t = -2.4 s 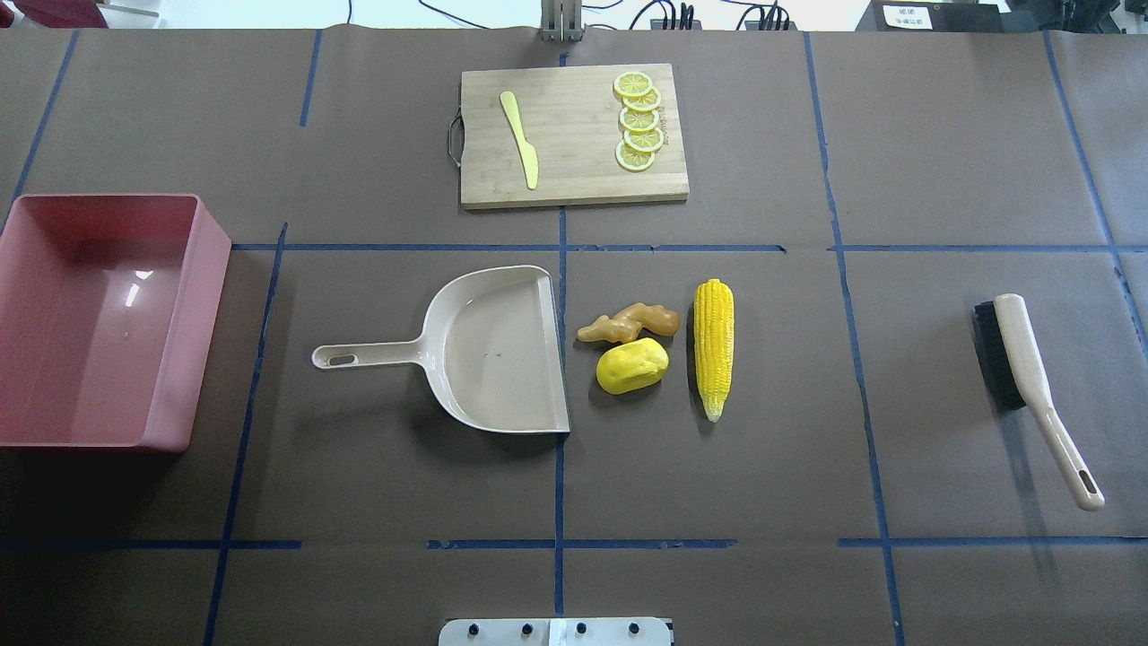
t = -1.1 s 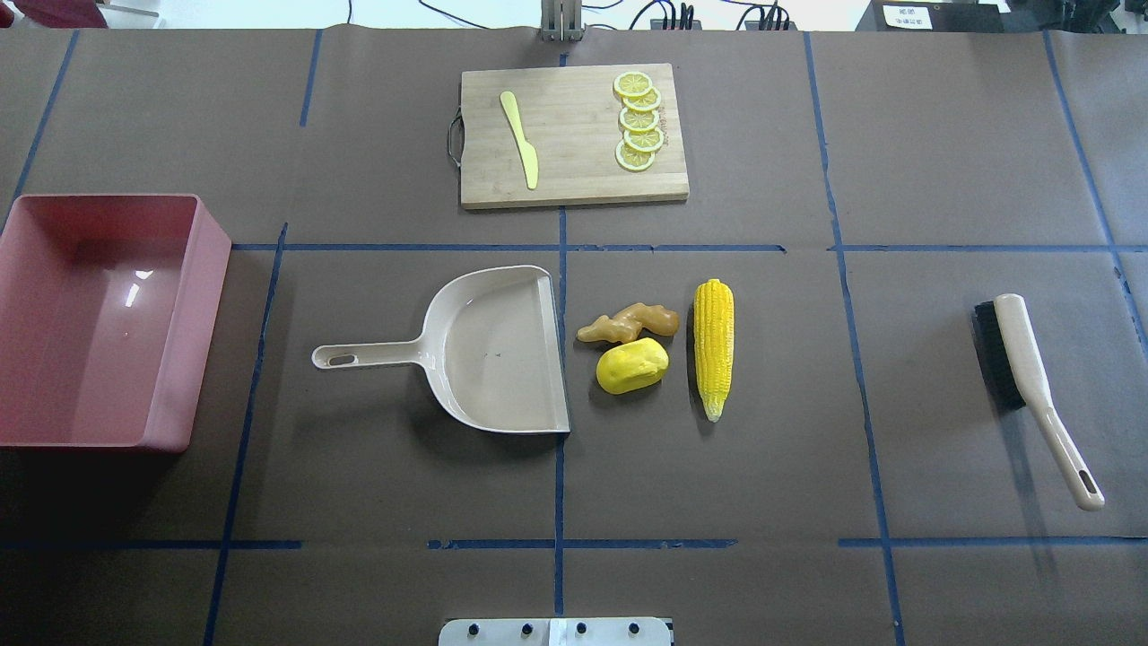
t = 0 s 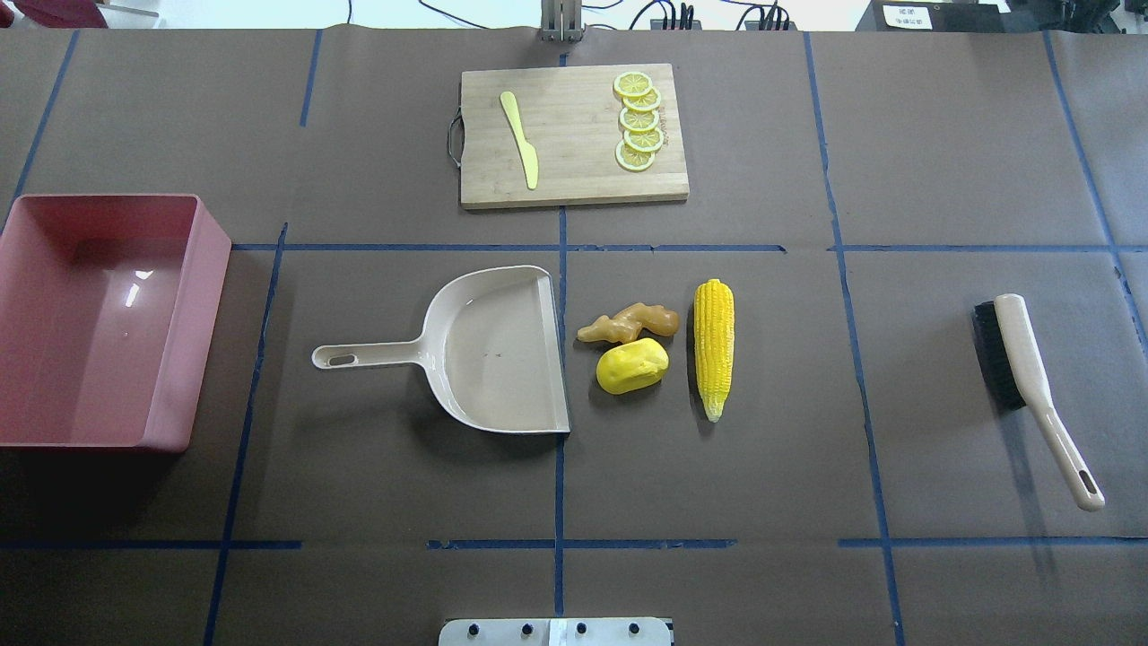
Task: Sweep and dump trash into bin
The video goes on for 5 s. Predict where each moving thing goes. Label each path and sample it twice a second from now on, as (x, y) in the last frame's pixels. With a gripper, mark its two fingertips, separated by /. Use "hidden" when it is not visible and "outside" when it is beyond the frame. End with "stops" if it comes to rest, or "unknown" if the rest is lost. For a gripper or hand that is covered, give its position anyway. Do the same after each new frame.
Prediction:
beige hand brush with black bristles: (1030, 382) (1030, 382) (1030, 382) (1030, 382) (1030, 382) (1030, 382) (1030, 382) (1029, 375) (1027, 366) (1026, 357) (1004, 345)
robot's left gripper: outside (52, 210)/(83, 264) (188, 210)/(207, 271) (239, 218)/(250, 283) (271, 226)/(281, 293) (274, 229)/(284, 296) (274, 229)/(284, 296) (275, 228)/(284, 296) (284, 236)/(293, 304) (315, 278)/(317, 347) (354, 308)/(353, 375)
robot's right gripper: outside outside outside (1136, 284)/outside (1040, 360)/(1113, 374) (1023, 420)/(1097, 429) (1021, 440)/(1091, 447) (1036, 448)/(1064, 451) (1038, 442)/(1058, 445) (1023, 422)/(1043, 426) (989, 403)/(1009, 406)

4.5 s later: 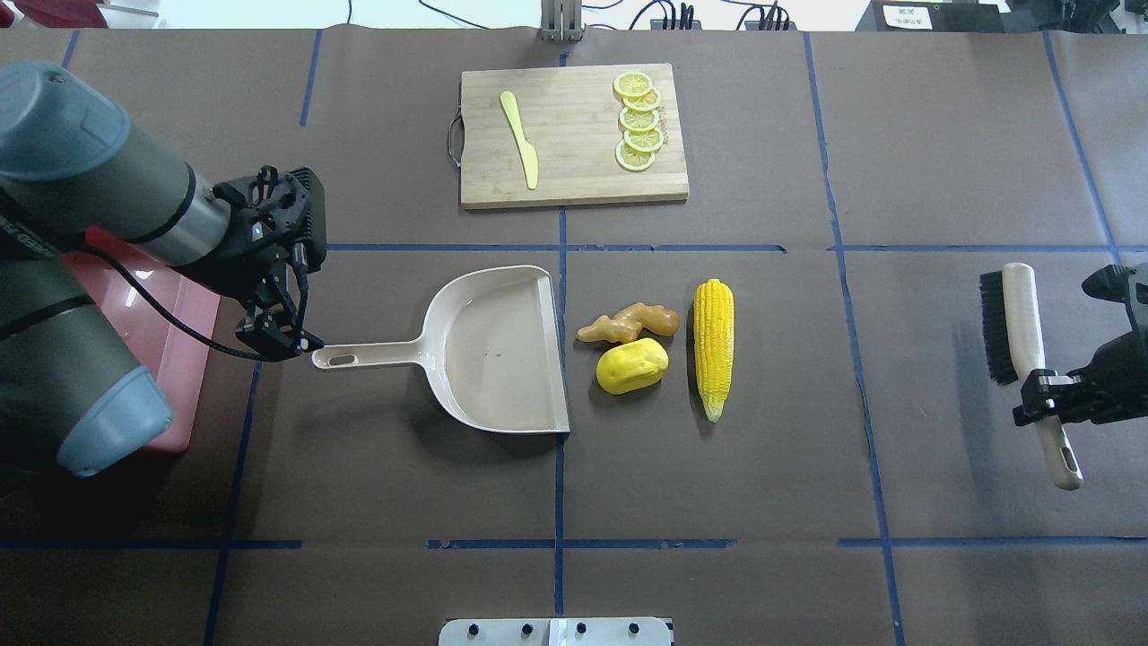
beige hand brush with black bristles: (1026, 357) (1004, 345) (982, 334) (978, 332) (978, 332) (978, 332) (978, 332) (977, 332) (963, 334) (894, 345) (833, 360)
robot's left gripper: (315, 277)/(317, 346) (354, 308)/(353, 375) (375, 312)/(371, 378) (385, 333)/(379, 398) (384, 332)/(379, 397) (386, 335)/(381, 395) (383, 348)/(380, 386) (384, 355)/(382, 378) (382, 347)/(381, 370) stops
robot's right gripper: (1023, 423)/(1044, 426) (989, 403)/(1010, 406) (980, 401)/(1000, 404) (976, 400)/(996, 402) (976, 399)/(996, 402) (976, 398)/(996, 401) (976, 399)/(996, 402) (975, 399)/(995, 402) (961, 399)/(981, 402) (884, 400)/(906, 402) (831, 423)/(853, 423)

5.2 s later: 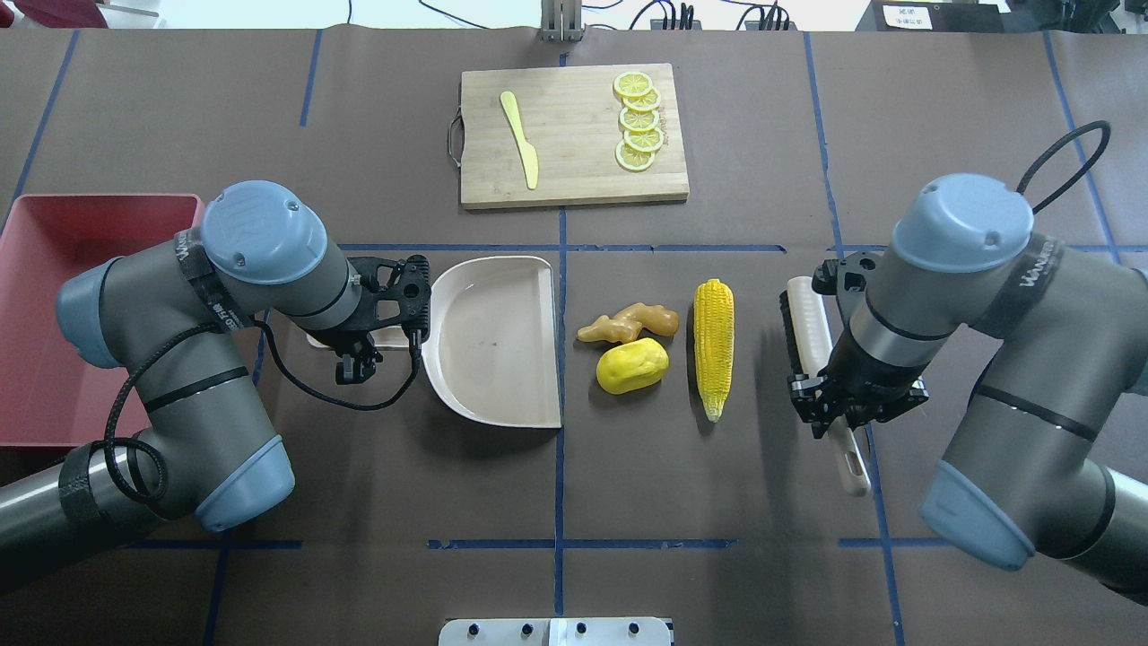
beige hand brush with black bristles: (822, 371) (787, 378) (752, 377) (706, 378) (657, 384) (611, 382) (575, 378) (559, 376) (540, 372) stops
yellow corn cob: (714, 346) (713, 346) (709, 346) (669, 348) (614, 355) (580, 355) (555, 353) (543, 350) (528, 346) stops
yellow lemon: (631, 366) (631, 366) (631, 366) (619, 368) (563, 380) (540, 389) (525, 389) (516, 389) stops
tan ginger root: (630, 323) (630, 323) (629, 323) (599, 328) (547, 337) (519, 351) (496, 353) (483, 354) (472, 355) stops
robot's right gripper: (821, 434)/(843, 434) (791, 440)/(813, 438) (753, 436)/(774, 435) (711, 441)/(732, 439) (655, 449)/(676, 448) (605, 446)/(627, 444) (570, 438)/(591, 436) (551, 433)/(572, 432) (527, 429)/(548, 428) stops

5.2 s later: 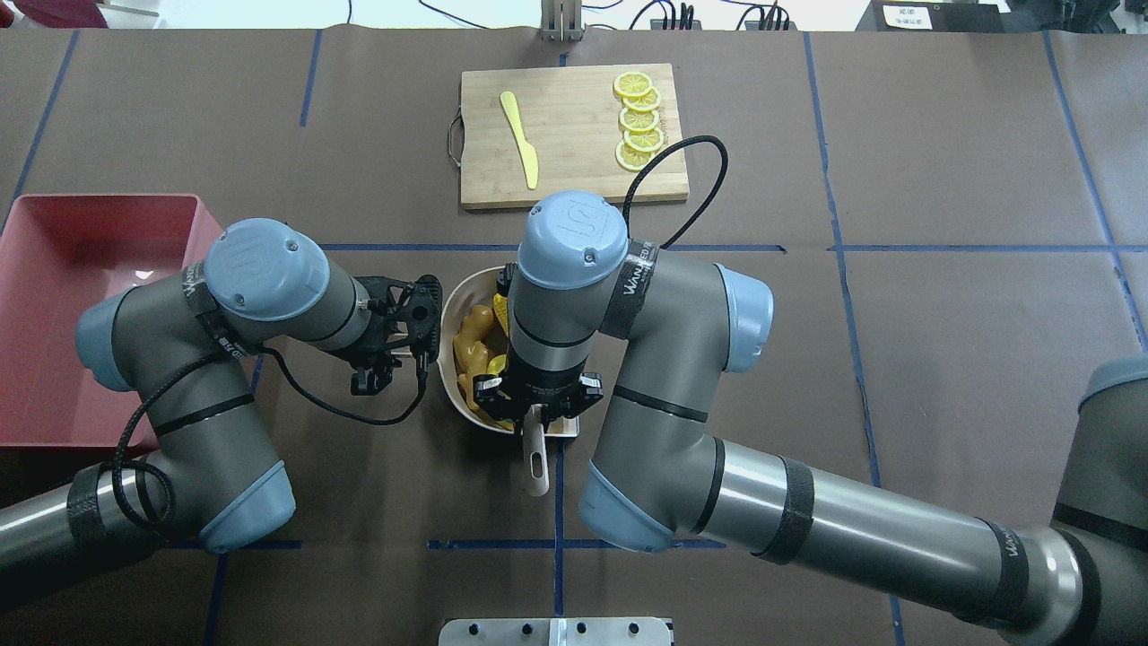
beige dustpan: (483, 350) (481, 353) (481, 356) (489, 362) (496, 367) (504, 375) (513, 384) (519, 382) (524, 378) (531, 371) (525, 332)
beige hand brush with black bristles: (533, 373) (530, 373) (522, 347) (548, 291) (587, 277) (626, 272) (664, 268) (677, 270) (684, 274) (706, 276) (788, 279)
yellow corn cob: (533, 348) (531, 350) (531, 353) (541, 358) (549, 362) (562, 367) (577, 372) (581, 370) (582, 367) (584, 361) (571, 323)
yellow lemon: (511, 391) (508, 393) (508, 397) (517, 402) (524, 409) (530, 417) (535, 426) (540, 424) (544, 421) (551, 414) (546, 374)
tan ginger root: (474, 353) (472, 357) (470, 361) (483, 367) (490, 374) (494, 382) (498, 390) (503, 389) (508, 386) (514, 380) (506, 344)
robot's left gripper: (398, 344)/(396, 367) (398, 347)/(396, 370) (395, 351)/(394, 374) (406, 356)/(405, 379) (415, 366)/(414, 389) (421, 375)/(420, 398) (431, 378)/(429, 401) (426, 376)/(424, 399) (432, 375)/(430, 398) (444, 370)/(443, 393) (443, 346)/(444, 369)
robot's right gripper: (520, 432)/(541, 431) (517, 434)/(539, 433) (508, 416)/(530, 416) (532, 361)/(555, 363) (573, 350)/(595, 353) (629, 344)/(651, 347) (658, 339)/(680, 342) (666, 341)/(687, 344) (673, 351)/(694, 353) (693, 351)/(714, 353) (769, 352)/(790, 354)

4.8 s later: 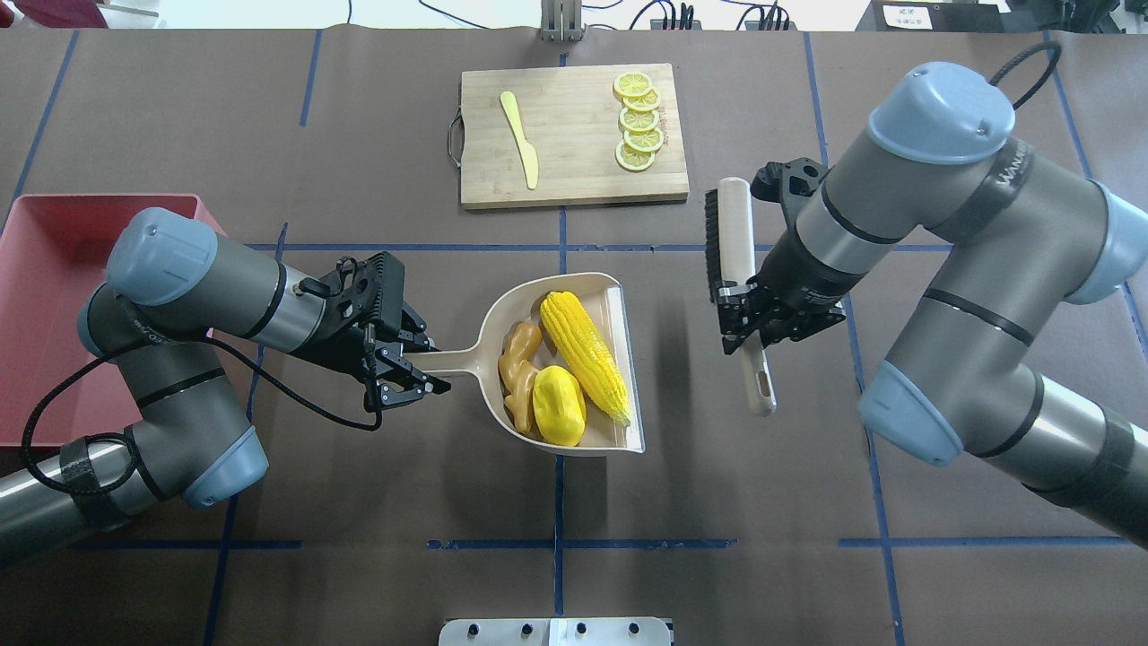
beige dustpan: (536, 362) (511, 295) (428, 255) (319, 246) (246, 229) (219, 218) (178, 214) (112, 218) (46, 223) (0, 228) (0, 236)
beige hand brush with black bristles: (737, 276) (849, 281) (959, 289) (1001, 305) (1045, 341) (1036, 369) (1028, 387) (1025, 389) stops
yellow corn cob: (585, 355) (554, 285) (473, 238) (369, 226) (294, 209) (269, 197) (223, 191) (146, 193) (69, 196) (11, 206) (1, 234)
yellow lemon: (558, 406) (531, 337) (450, 294) (344, 288) (271, 272) (246, 260) (203, 255) (128, 259) (53, 263) (0, 266) hidden
tan ginger root: (520, 373) (490, 309) (407, 273) (299, 268) (226, 252) (202, 243) (187, 237) hidden hidden hidden hidden
robot's left gripper: (448, 365)/(447, 388) (420, 312)/(421, 335) (328, 281)/(330, 304) (206, 283)/(209, 307) (128, 270)/(131, 295) (97, 263)/(101, 288) (85, 259)/(90, 285) (59, 262)/(64, 287) outside outside outside
robot's right gripper: (730, 352)/(751, 353) (841, 357)/(862, 359) (957, 365)/(978, 365) (1003, 377)/(1025, 377) (1056, 416)/(1078, 416) (1052, 446)/(1074, 445) (1043, 459)/(1069, 458) (1027, 439)/(1105, 437) (1072, 371)/outside (1084, 351)/outside (1093, 343)/outside

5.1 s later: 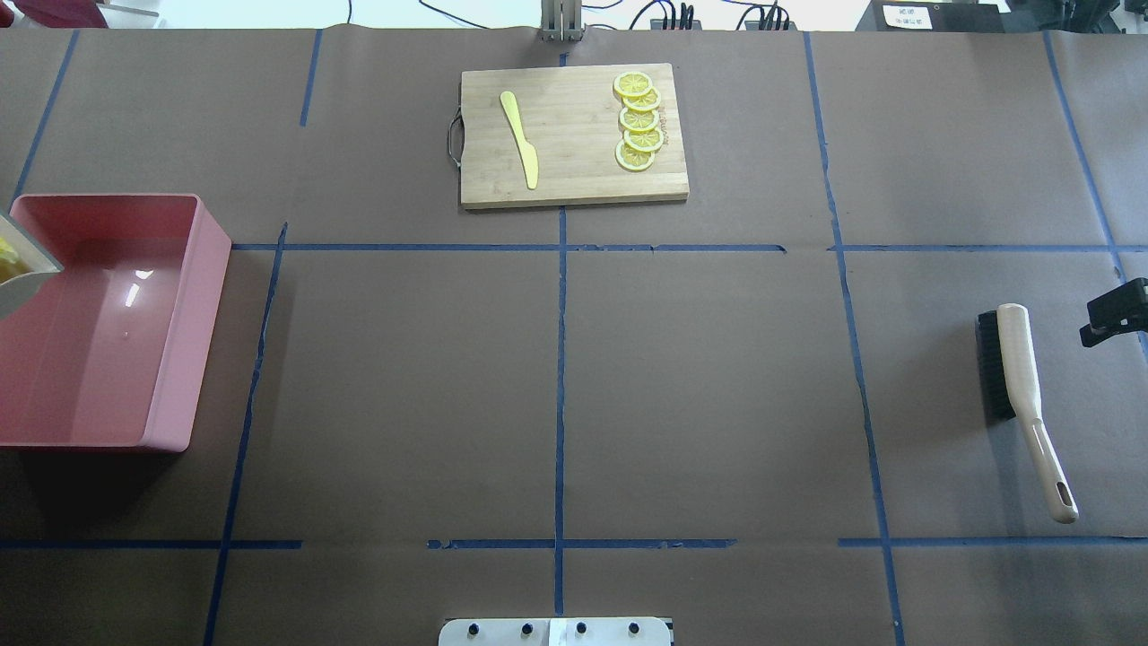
beige dustpan: (0, 237) (0, 233) hidden hidden (0, 260) hidden hidden hidden hidden (6, 151) (18, 147)
yellow corn cob: (0, 237) (0, 237) hidden hidden (4, 274) (53, 294) (67, 298) (73, 303) (59, 307) stops
robot's right gripper: (1093, 343)/outside (1094, 344)/outside (1096, 347)/outside (1099, 349)/outside (1115, 330)/outside (1138, 306)/outside (1142, 302)/outside (1146, 299)/outside outside outside outside

